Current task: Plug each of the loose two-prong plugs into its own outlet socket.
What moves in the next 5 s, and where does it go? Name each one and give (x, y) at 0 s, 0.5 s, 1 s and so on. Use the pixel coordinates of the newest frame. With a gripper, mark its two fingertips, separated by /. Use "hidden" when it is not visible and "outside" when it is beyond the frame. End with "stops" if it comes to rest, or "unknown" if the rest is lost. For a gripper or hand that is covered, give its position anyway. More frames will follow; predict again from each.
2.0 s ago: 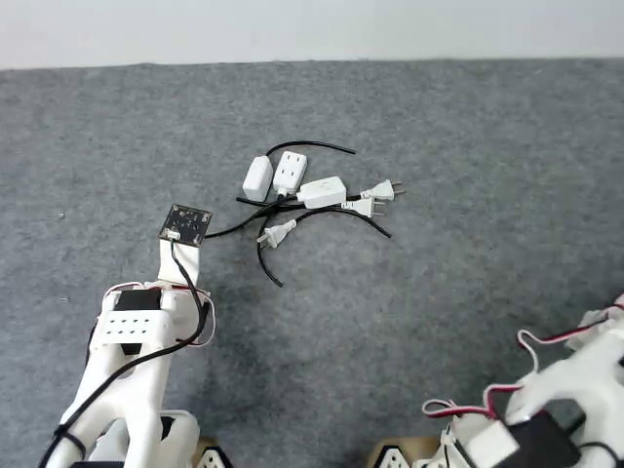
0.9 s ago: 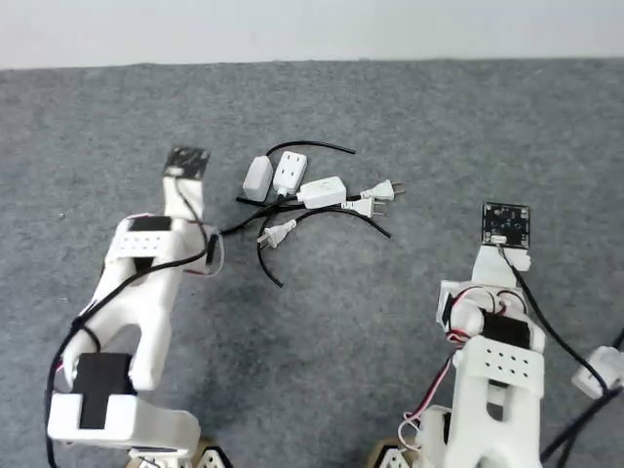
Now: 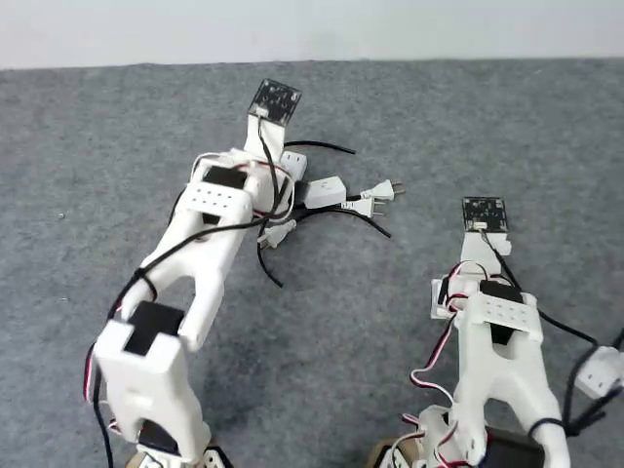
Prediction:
white outlet socket with black cord: (268, 171) (268, 171) (267, 171) (262, 183) (261, 215) (270, 268) (269, 279) (269, 284) (269, 280) (263, 281) (261, 283)
left gripper: (250, 184)/(278, 193) (241, 180)/(274, 188) (241, 180)/(269, 187) (238, 191)/(263, 198) (236, 225)/(261, 230) (243, 281)/(269, 287) (242, 291)/(270, 301) (246, 297)/(274, 310) (244, 294)/(271, 305) (240, 294)/(267, 303) (234, 295)/(266, 303)

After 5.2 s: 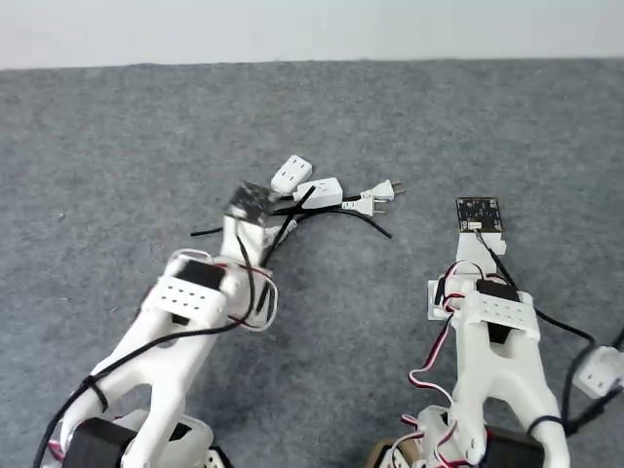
white two-prong plug with black cord: (330, 209) (330, 209) (330, 209) (330, 209) (330, 209) (329, 209) (328, 210) (328, 210) (328, 210) (347, 212) (386, 227)
left gripper: (231, 293)/(265, 302) (192, 284)/(229, 286) (153, 292)/(192, 282) (147, 292)/(186, 280) stops
right gripper: (444, 298)/(460, 299) (440, 294)/(456, 295) (418, 247)/(436, 245) (391, 207)/(411, 203) (365, 197)/(385, 192) (356, 202)/(378, 194) (351, 208)/(376, 199) (353, 215)/(375, 202) (351, 216)/(369, 201) (372, 221)/(385, 205) (410, 243)/(423, 227)

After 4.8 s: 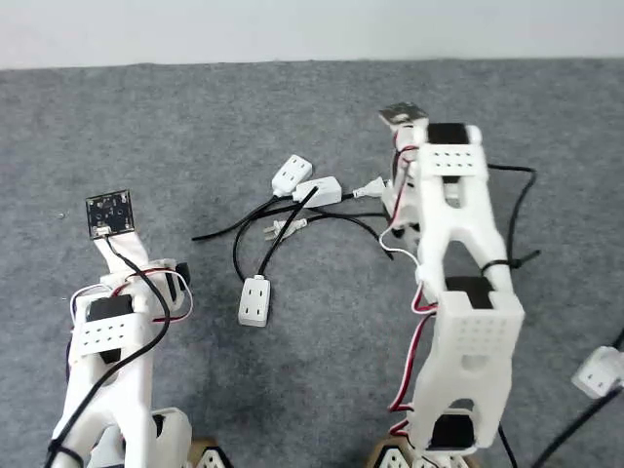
white two-prong plug with black cord: (375, 215) (402, 245) (413, 273) (417, 285) (420, 286) (418, 294) (415, 296) (420, 283) (415, 286) (421, 287) (427, 289)
right gripper: (399, 227)/(411, 212) (427, 266)/(441, 251) (437, 298)/(451, 284) (430, 315)/(453, 298) (442, 314)/(460, 303) (447, 313)/(463, 303) (444, 308)/(460, 296) (444, 310)/(459, 298) (442, 306)/(460, 292) (450, 310)/(465, 295) (459, 313)/(470, 298)

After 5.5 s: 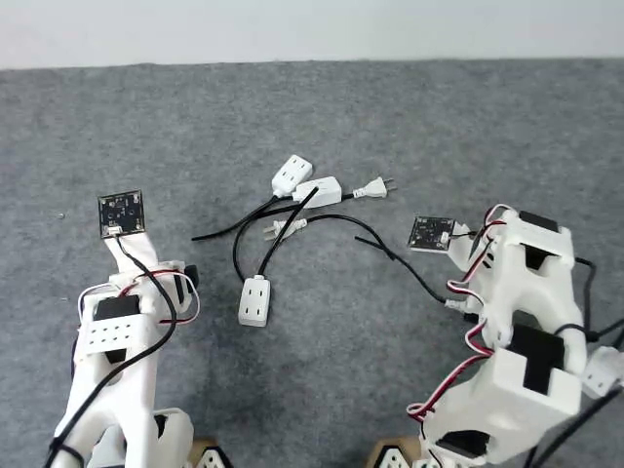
white two-prong plug with black cord: (433, 291) (483, 286) (519, 280) (522, 278) (522, 278) (522, 278) (521, 278) (521, 271) (432, 239) (313, 259) (295, 245)
left gripper: (154, 292)/(193, 281) (155, 292)/(194, 281) (155, 292)/(194, 282) (155, 292)/(194, 282) (155, 292)/(194, 282) (155, 292)/(194, 282) (155, 292)/(194, 282) (155, 292)/(194, 282) (166, 282)/(198, 294) (189, 293)/(213, 320) (197, 285)/(217, 315)
right gripper: (468, 317)/(475, 300) (487, 319)/(503, 311) (506, 319)/(528, 317) (511, 313)/(534, 310) (513, 309)/(534, 310) (512, 311)/(533, 313) (511, 313)/(530, 315) (511, 300)/(528, 302) (429, 273)/(448, 269) (324, 293)/(341, 284) (307, 283)/(325, 271)

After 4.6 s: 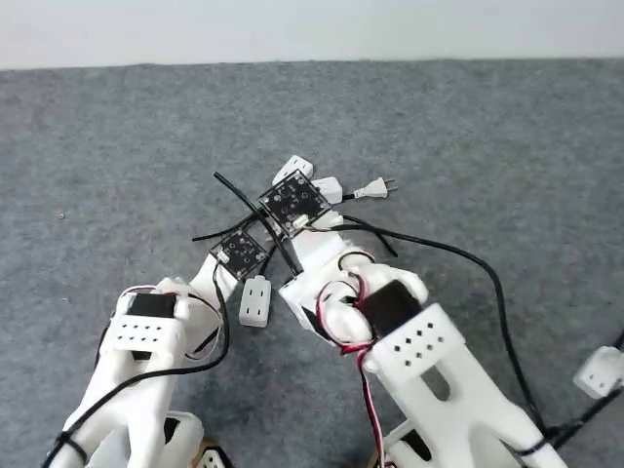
white two-prong plug with black cord: (290, 263) (296, 240) (262, 271) (263, 276) (285, 272) (319, 275) (331, 284) (336, 278) stops
left gripper: (193, 295)/(215, 325) (198, 282)/(217, 313) (197, 279)/(215, 310) (192, 295)/(215, 324) (180, 289)/(209, 314) stops
right gripper: (303, 297)/(320, 287) (308, 279)/(327, 267) (273, 306)/(290, 293) (269, 308)/(297, 290) (281, 291)/(317, 275) (315, 266)/(354, 257) (358, 243)/(400, 245) (371, 237)/(412, 250) (320, 259)/(355, 266) (309, 278)/(343, 281) (306, 285)/(332, 287)

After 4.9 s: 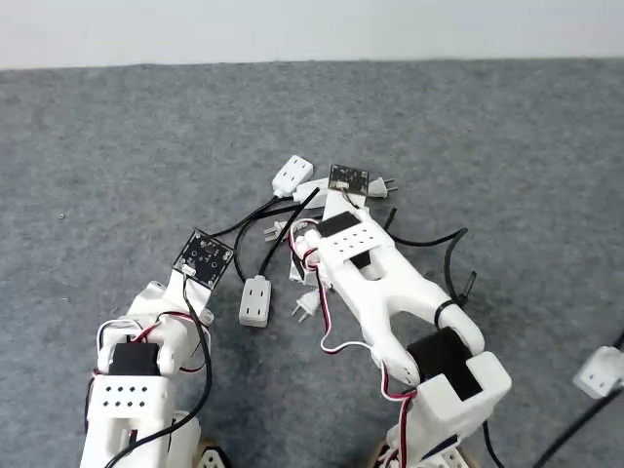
white two-prong plug with black cord: (336, 278) (325, 271) (366, 271) (367, 274) (368, 276) stops
right gripper: (304, 286)/(334, 288) (312, 282)/(323, 283) (358, 279)/(369, 278) (353, 286)/(375, 283) (366, 294)/(391, 290) (384, 293)/(411, 291) (377, 290)/(403, 290) (355, 305)/(383, 303) (353, 303)/(381, 300) (356, 300)/(382, 297) (361, 297)/(385, 294)

